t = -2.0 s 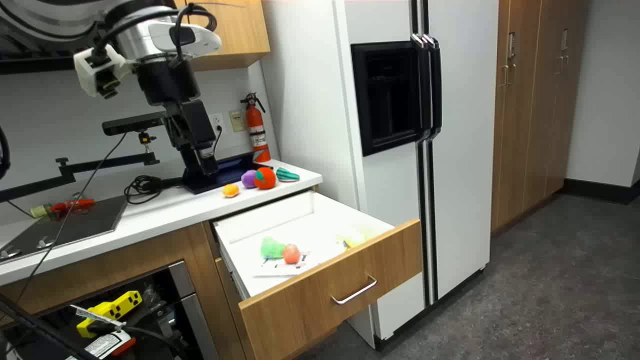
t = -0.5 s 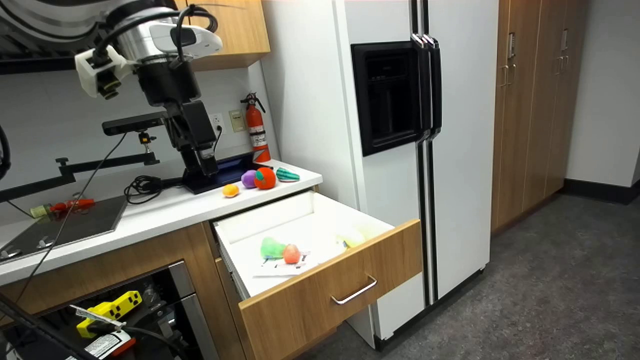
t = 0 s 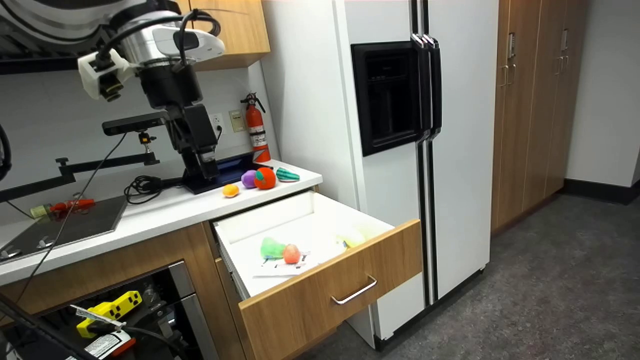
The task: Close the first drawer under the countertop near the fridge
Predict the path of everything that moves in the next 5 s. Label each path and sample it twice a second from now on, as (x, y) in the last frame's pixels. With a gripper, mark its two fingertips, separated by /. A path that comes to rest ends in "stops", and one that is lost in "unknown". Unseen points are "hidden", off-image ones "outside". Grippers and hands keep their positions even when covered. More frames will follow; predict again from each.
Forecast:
wooden drawer with metal handle: (312, 264) (312, 264) (312, 264) (312, 264) (312, 264) (312, 264) (312, 264) (312, 264) (312, 264) (312, 264) (301, 255)
gripper: (212, 175)/(197, 172) (235, 188)/(218, 182) (243, 192)/(225, 186) (254, 200)/(235, 193) (303, 228)/(281, 220) (327, 242)/(303, 232) (335, 250)/(309, 239) (374, 258)/(344, 249) (399, 263)/(372, 256) (389, 264)/(382, 261) (368, 253)/(367, 253)

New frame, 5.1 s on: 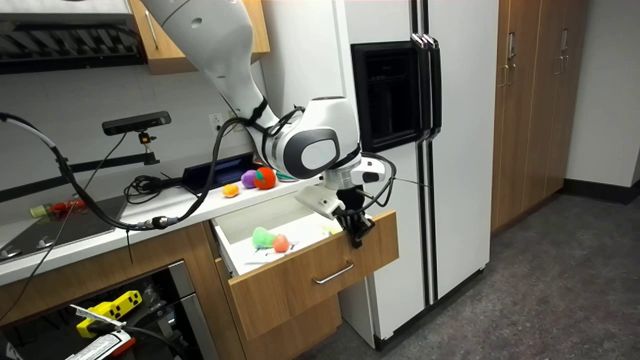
wooden drawer with metal handle: (298, 252) (286, 239) (274, 226) (265, 217) (261, 213) stops
gripper: (358, 247)/(357, 247) (317, 226)/(317, 225) (299, 214)/(298, 214) (285, 207)/(285, 207) (275, 202)/(275, 202) (278, 202)/(278, 202) (296, 190)/(296, 190) (290, 159)/(290, 159) (293, 135)/(277, 134) (289, 127)/(259, 127) (275, 131)/(244, 129)

